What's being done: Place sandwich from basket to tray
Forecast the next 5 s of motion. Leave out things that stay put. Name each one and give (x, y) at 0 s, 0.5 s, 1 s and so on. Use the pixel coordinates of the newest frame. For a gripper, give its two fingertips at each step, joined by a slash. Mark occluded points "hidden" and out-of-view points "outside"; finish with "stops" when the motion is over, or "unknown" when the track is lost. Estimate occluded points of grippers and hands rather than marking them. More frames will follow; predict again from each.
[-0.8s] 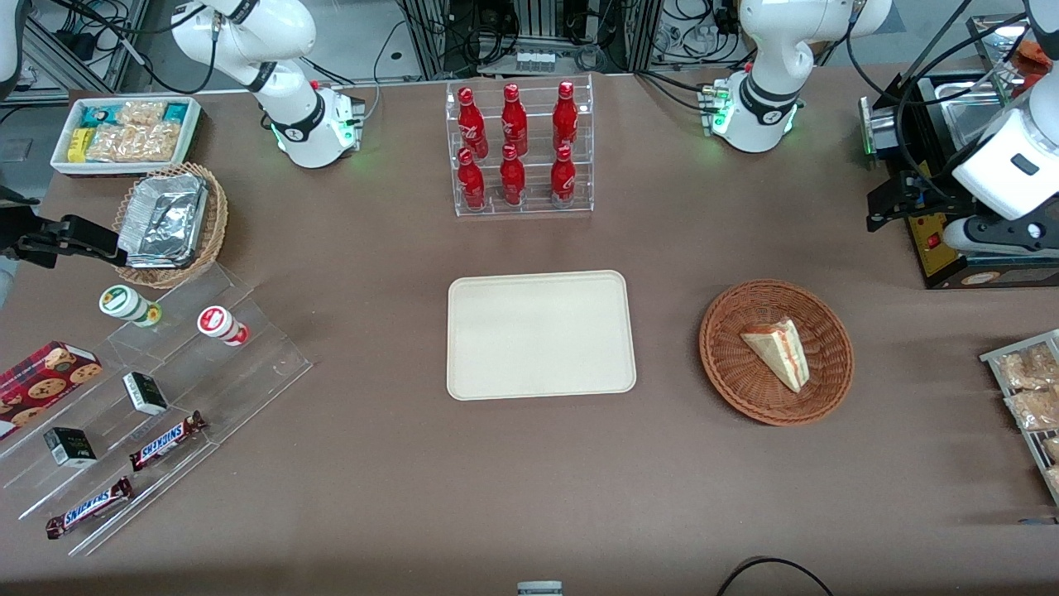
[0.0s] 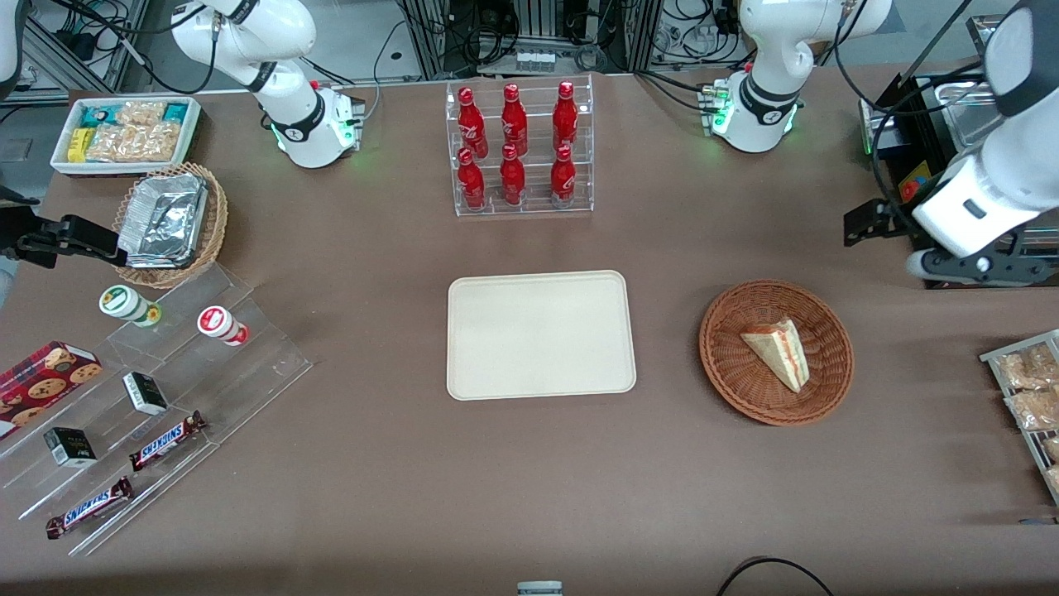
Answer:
triangular sandwich: (779, 353) (779, 353) (779, 353) (779, 353) (779, 353) (779, 353) (779, 353) (779, 350) (751, 347) (684, 348) (616, 349)
gripper: (848, 241)/(913, 246) (813, 290)/(869, 294) (797, 317)/(847, 310) (786, 336)/(822, 309) (775, 344)/(807, 315) (768, 354)/(797, 324) (762, 353)/(787, 325) (770, 340)/(781, 330) (760, 327)/(769, 323) (683, 321)/(692, 319) (613, 320)/(622, 318)

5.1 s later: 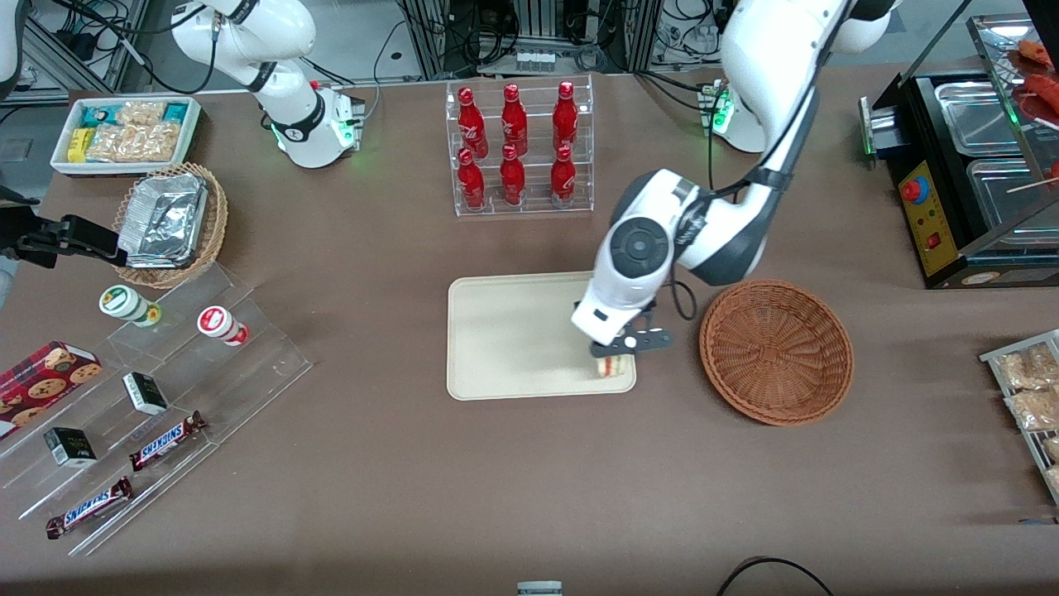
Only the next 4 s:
triangular sandwich: (609, 349) (572, 349) (550, 347) (549, 341) stops
gripper: (606, 319)/(616, 317) (559, 326)/(568, 324) (539, 321)/(548, 319) (541, 322)/(550, 319) (522, 327)/(556, 315) (518, 317)/(567, 304) (621, 314)/(676, 302) (730, 296)/(790, 295) (807, 253)/(871, 260)

